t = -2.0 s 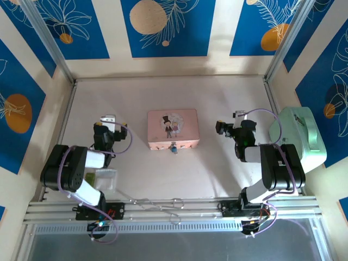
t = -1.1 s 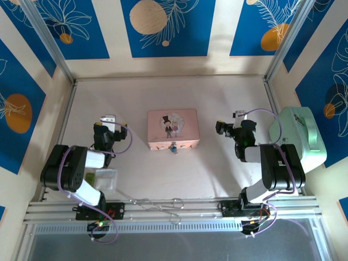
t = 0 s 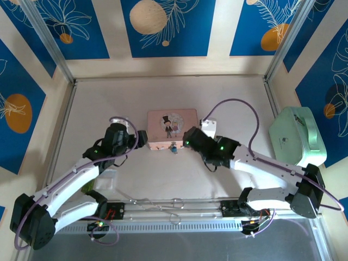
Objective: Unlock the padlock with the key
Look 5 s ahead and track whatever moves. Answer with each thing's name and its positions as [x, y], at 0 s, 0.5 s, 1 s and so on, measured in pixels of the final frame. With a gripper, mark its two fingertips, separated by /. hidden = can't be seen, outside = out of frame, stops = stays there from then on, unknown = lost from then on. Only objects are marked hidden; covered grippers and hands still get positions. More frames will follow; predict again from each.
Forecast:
robot's left gripper: [129, 135]/[143, 133] [136, 137]/[147, 134] [137, 139]/[147, 136] [137, 143]/[146, 140] [138, 143]/[147, 140] [138, 144]/[146, 141] [139, 143]/[146, 140] [139, 144]/[146, 141] stops
robot's right gripper: [192, 134]/[214, 137] [179, 149]/[195, 147] [173, 153]/[188, 151] [172, 154]/[186, 153] [169, 154]/[183, 152] [169, 151]/[182, 150] [169, 150]/[181, 148] [170, 149]/[180, 148] stops

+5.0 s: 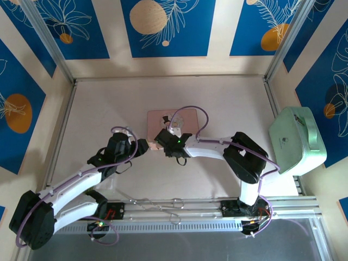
robot's left gripper: [140, 146]/[147, 143] [140, 146]/[147, 143] [141, 147]/[147, 144] [141, 148]/[148, 145] [145, 153]/[154, 150] [159, 159]/[166, 158] [165, 161]/[172, 160] [171, 157]/[177, 156] [173, 155]/[177, 155] [175, 156]/[175, 156] [177, 156]/[177, 156]

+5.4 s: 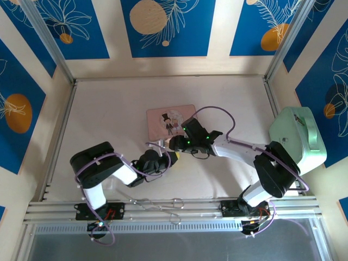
robot's left gripper: [177, 154]/[177, 154] [176, 154]/[176, 154] [176, 155]/[176, 155] [174, 155]/[174, 155] [174, 155]/[174, 155] [171, 155]/[171, 155] [169, 155]/[169, 155] [168, 155]/[168, 155] [170, 156]/[170, 156] [170, 156]/[170, 156] [168, 154]/[168, 154]

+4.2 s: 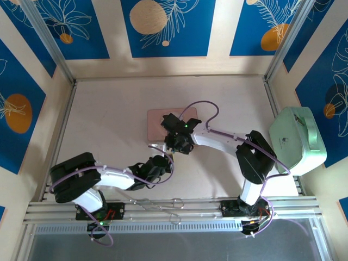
pink tin box: [173, 128] [173, 128] [173, 128] [174, 128] [175, 128] [177, 130] [179, 133] stops
small blue padlock: [172, 151] hidden hidden hidden hidden hidden [186, 150] [186, 151] [185, 151] hidden hidden
robot's left gripper: [171, 155]/[172, 155] [169, 154]/[169, 154] [170, 154]/[170, 154] [172, 153]/[172, 153] [173, 153]/[173, 153] [182, 153]/[182, 153] [182, 153]/[182, 154] [184, 155]/[184, 155] [186, 154]/[186, 154] [186, 155]/[186, 155] [174, 152]/[191, 160]
robot's right gripper: [169, 148]/[181, 150] [173, 150]/[180, 152] [172, 150]/[181, 153] [175, 149]/[183, 152] [176, 149]/[184, 152] [178, 137]/[184, 141] [188, 137]/[195, 141] [191, 147]/[197, 151] [187, 147]/[192, 151] [188, 150]/[190, 152] [188, 152]/[189, 152]

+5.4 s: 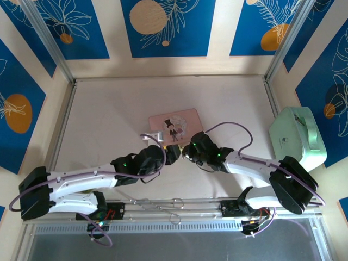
robot's left gripper: [169, 148]/[178, 147] [176, 157]/[180, 155] [176, 154]/[179, 152] [178, 156]/[180, 153] [172, 157]/[175, 154] [178, 156]/[180, 153] [176, 157]/[177, 154] [178, 159]/[180, 156] [178, 157]/[178, 157] [178, 157]/[178, 157] [178, 160]/[178, 160]
robot's right gripper: [185, 151]/[186, 152] [181, 151]/[182, 151] [183, 151]/[184, 152] [182, 152]/[183, 152] [181, 151]/[182, 151] [181, 150]/[182, 150] [180, 150]/[181, 150] [179, 150]/[180, 151] [179, 150]/[179, 151] [181, 142]/[186, 150] [181, 149]/[186, 154]

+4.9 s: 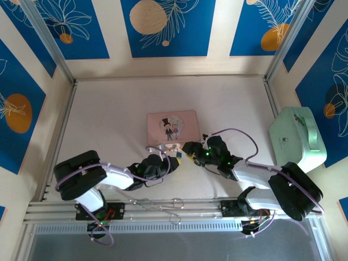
robot's left gripper: [179, 160]/[179, 160] [177, 159]/[177, 159] [177, 159]/[177, 159] [177, 159]/[177, 159] [174, 160]/[178, 157] [157, 146]/[165, 142] [141, 151]/[153, 146] [141, 149]/[151, 145] [144, 149]/[154, 146] [146, 147]/[154, 143] [148, 147]/[154, 143]
robot's right gripper: [182, 148]/[188, 153] [177, 151]/[182, 156] [176, 151]/[179, 154] [176, 150]/[178, 152] [175, 151]/[176, 151] [175, 152]/[175, 152] [175, 152]/[175, 153] [177, 151]/[177, 151] stops

